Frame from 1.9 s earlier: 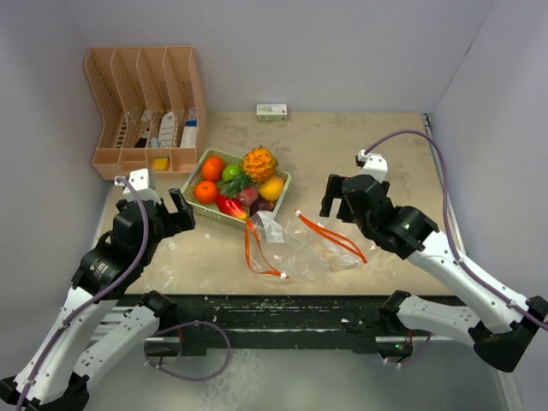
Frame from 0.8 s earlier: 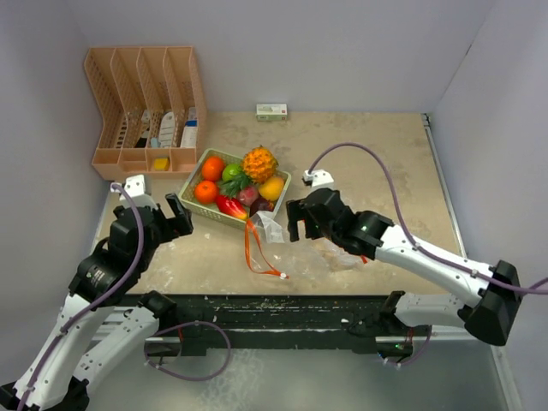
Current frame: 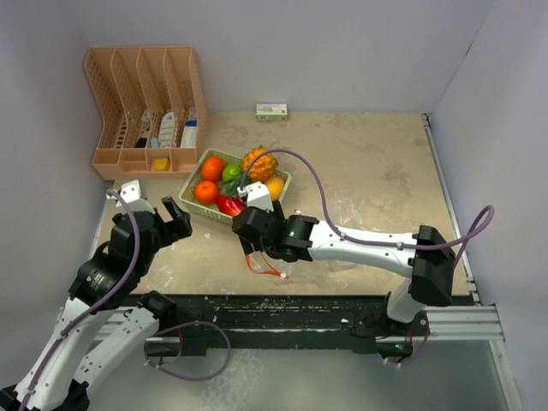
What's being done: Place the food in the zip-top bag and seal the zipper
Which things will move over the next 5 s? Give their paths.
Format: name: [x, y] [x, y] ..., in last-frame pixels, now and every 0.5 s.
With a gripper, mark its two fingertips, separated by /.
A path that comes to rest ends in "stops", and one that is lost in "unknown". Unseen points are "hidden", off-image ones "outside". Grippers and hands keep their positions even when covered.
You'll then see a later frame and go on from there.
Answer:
clear zip-top bag with orange zipper: [281, 248] [283, 247] [274, 230] [267, 214] [258, 208] [250, 201] [229, 207] [201, 212] [182, 210] [169, 209] [158, 209]
robot's left gripper: [156, 223]/[187, 214] [158, 226]/[188, 216] [177, 222]/[205, 217] [215, 207]/[235, 209] [238, 210]/[251, 211] [244, 212]/[244, 212] [202, 202]/[202, 202] [184, 209]/[184, 209] [157, 210]/[157, 210] [171, 217]/[171, 217] [138, 215]/[138, 215]
robot's right gripper: [247, 238]/[271, 228] [261, 234]/[267, 232] [274, 215]/[274, 215] [273, 203]/[273, 203] [269, 197]/[269, 197] [276, 195]/[276, 195] [275, 202]/[284, 200] [236, 213]/[264, 194] [264, 177]/[297, 175] [245, 166]/[275, 171] [231, 178]/[257, 187]

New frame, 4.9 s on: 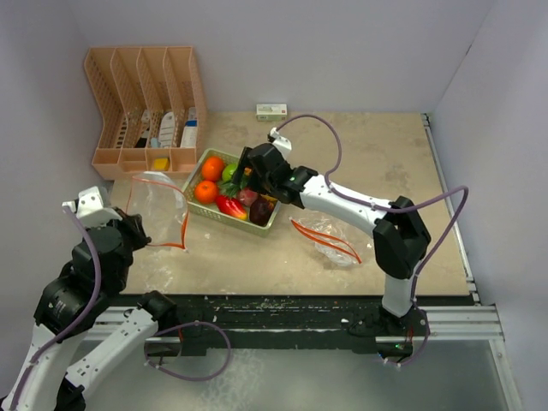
clear zip-top bag with orange zipper: [158, 208] [158, 211] [159, 215] [160, 217] [163, 218] [165, 219] [169, 219] [186, 215] [207, 210] [209, 210] [212, 209]
orange toy pineapple: [253, 170] [252, 168] [251, 167] [253, 165] [256, 163] [259, 161] [265, 152] [264, 149] [249, 163] [227, 199] [225, 204]
pink peach: [247, 195] hidden hidden hidden hidden hidden hidden hidden hidden [262, 183] hidden
red and yellow mango: [231, 207] [231, 206] [230, 205] [233, 203] [237, 201] [241, 199] [246, 197] [248, 198] [248, 198] [248, 198] hidden
light green plastic basket: [235, 192] [235, 191] [235, 190] [237, 188] [240, 186] [243, 184] [248, 182] stops
round orange: [205, 192] [205, 191] [205, 190] [207, 189] [210, 188] [214, 187] [218, 186] [220, 186] [220, 186] hidden hidden
orange persimmon: [213, 169] [212, 168] [212, 167] [213, 166] [216, 165] [218, 163] [222, 162] stops
green apple: [233, 175] [232, 174] [231, 173] [233, 172] [236, 170] [240, 168] [245, 167] stops
yellow lemon: [271, 188] hidden hidden hidden hidden [281, 175] [284, 173] stops
dark purple fruit: [261, 211] [261, 210] [260, 210] hidden hidden hidden hidden hidden [278, 197] hidden hidden
robot's left gripper: [139, 214]/[139, 214] [137, 216]/[137, 216] [139, 218]/[139, 218] [140, 221]/[140, 221] [142, 221]/[142, 221] [145, 222]/[145, 222] [146, 221]/[146, 221] [163, 213]/[163, 213] [193, 208]/[193, 208] [195, 202]/[195, 202] [192, 203]/[192, 203]
robot's right gripper: [233, 177]/[260, 186] [222, 175]/[246, 188] [227, 175]/[248, 191] [233, 175]/[251, 188] [226, 175]/[244, 186] [233, 173]/[248, 183] [253, 177]/[253, 177] [269, 166]/[269, 166] [264, 192]/[264, 192] [247, 226]/[247, 226] [240, 233]/[240, 233]

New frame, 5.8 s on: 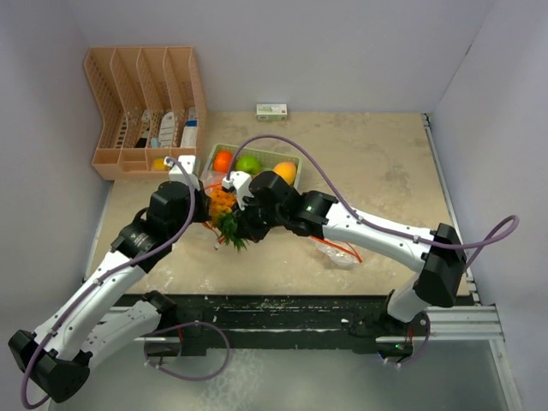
clear zip-top bag with orange zipper: [218, 208] [215, 195] [231, 227] [228, 223] [227, 221] [226, 215] [195, 220] [188, 223] [176, 228] stops
orange toy pineapple: [223, 212] [222, 191] [228, 237] [226, 234] [228, 229] [234, 229] [190, 230] [183, 233] [174, 230] stops
robot's left gripper: [210, 198]/[210, 198] [220, 202]/[220, 202] [220, 206]/[220, 206] [214, 201]/[214, 201] [208, 204]/[208, 204] [186, 208]/[186, 208] [168, 201]/[168, 201] [162, 203]/[162, 203] [151, 202]/[151, 202] stops
robot's right gripper: [237, 234]/[237, 233] [237, 213]/[237, 213] [225, 208]/[249, 191] [246, 215]/[270, 201] [249, 213]/[249, 213] [241, 193]/[241, 193] [236, 212]/[263, 194] [252, 177]/[282, 167] [243, 169]/[271, 162] [248, 184]/[273, 176] [254, 186]/[272, 181]

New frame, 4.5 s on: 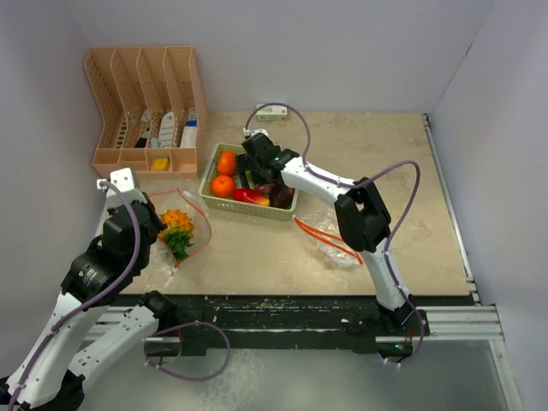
clear zip-top bag with orange zipper: [176, 228] [176, 229] [183, 227] [193, 225] [201, 222] [203, 220] [201, 220] [194, 224] [187, 228] [184, 230] [181, 234]
orange toy pineapple: [176, 230] [175, 233] [179, 233] [186, 234] [191, 235] [193, 235] [191, 235] [186, 231] [178, 233] [176, 234] [173, 237]
pink peach: [265, 183] [264, 184] [252, 188] [237, 194] [222, 203] [216, 224] [211, 223] [206, 230] [199, 234] [197, 235] [193, 240]
round orange: [223, 186] [223, 186] [223, 186] [223, 186] [223, 186] [223, 186] [223, 186] [223, 186] [223, 187] [221, 191] [219, 199]
orange persimmon: [227, 163] [231, 163] [232, 164] [232, 164] [233, 164] [233, 164] [233, 164] [233, 164] [233, 164] [231, 168] [227, 176]
robot's left gripper: [151, 203]/[151, 203] [152, 204]/[152, 204] [159, 205]/[159, 205] [182, 195]/[182, 195] [184, 194]/[184, 194] [183, 195]/[183, 195] [182, 197]/[182, 197] [170, 197]/[170, 197] [164, 201]/[164, 201] [158, 204]/[158, 204] [155, 206]/[155, 206]
robot's right gripper: [247, 183]/[273, 175] [253, 186]/[272, 181] [257, 177]/[276, 172] [247, 179]/[267, 170] [214, 212]/[231, 198] [198, 219]/[222, 200] [226, 192]/[254, 176] [237, 199]/[263, 186] [235, 195]/[259, 183] [237, 200]/[260, 188] [244, 205]/[257, 197]

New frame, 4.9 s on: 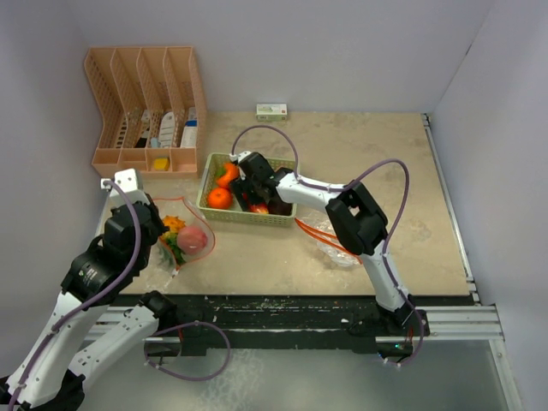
clear zip-top bag with orange zipper: [181, 234] [183, 233] [197, 226] [200, 224] [201, 226] [201, 225] [200, 224] [201, 222] [210, 216] [210, 205] [214, 182]
orange toy pineapple: [172, 237] [176, 238] [187, 239] [191, 240] [192, 240] [192, 240] [190, 241] [191, 242] [211, 231] [221, 218] [224, 197]
pink peach: [192, 240] [195, 240] [207, 230] [208, 227] [209, 223] [211, 221] [209, 223] [208, 225] hidden [208, 189] [219, 170]
red and yellow mango: [254, 205] [256, 188] [257, 200] [233, 219] [217, 218] [194, 206] [191, 206] [188, 206] hidden [191, 203] [200, 179]
robot's left gripper: [155, 206]/[155, 206] [157, 206]/[157, 206] [180, 199]/[180, 199] [187, 198]/[187, 198] [187, 201]/[187, 201] [186, 202]/[186, 202] [186, 202]/[186, 202] [184, 202]/[185, 202] [193, 198]/[222, 202] [185, 216]/[211, 225] [171, 211]/[197, 221]
robot's right gripper: [242, 206]/[259, 196] [240, 190]/[256, 181] [238, 181]/[253, 169] [209, 217]/[222, 204] [193, 212]/[207, 202] [199, 208]/[224, 193] [214, 219]/[237, 209] [223, 220]/[223, 220] [221, 202]/[221, 202] [215, 180]/[215, 180] [226, 157]/[226, 157]

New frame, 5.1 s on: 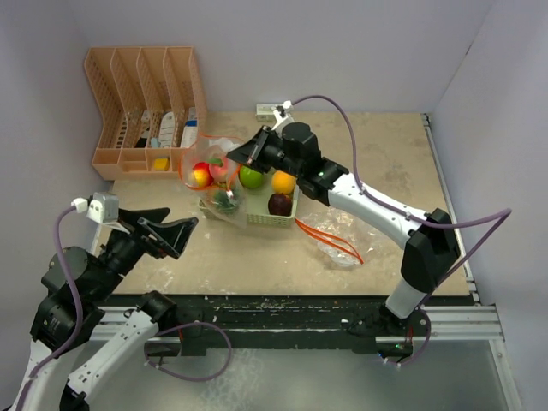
clear zip-top bag with orange zipper: [215, 178] [220, 169] [225, 161] [223, 161] [222, 160] [238, 169] [255, 179] [254, 180] [248, 178] [253, 195] [260, 218]
orange toy pineapple: [224, 194] [231, 183] [238, 173] [235, 171] [233, 170] [249, 184] [264, 198] [263, 198] [255, 193] [252, 210] [250, 236]
pink peach: [221, 167] [224, 158] [228, 150] [224, 150] [220, 151] [242, 158] [265, 165] [263, 167] [252, 169] [258, 189] [270, 219]
red and yellow mango: [201, 175] [207, 165] [213, 157] [210, 157] [207, 157] [231, 161] [255, 165] [252, 167] [242, 169] [246, 184] [257, 205]
robot's left gripper: [170, 207]/[196, 217] [215, 203]/[231, 211] [220, 206]/[234, 208] [223, 187]/[239, 188] [225, 177]/[240, 178] [223, 171]/[225, 171] [233, 188]/[241, 191] [242, 192]/[246, 194] [240, 190]/[240, 190] [234, 192]/[234, 192] [248, 226]/[248, 226]
robot's right gripper: [227, 156]/[227, 156] [232, 146]/[232, 146] [230, 139]/[230, 139] [226, 132]/[226, 132] [220, 137]/[220, 137] [241, 157]/[241, 157] [264, 170]/[264, 170] [261, 171]/[261, 171] [259, 163]/[282, 173] [271, 139]/[302, 129] [258, 192]/[270, 158]

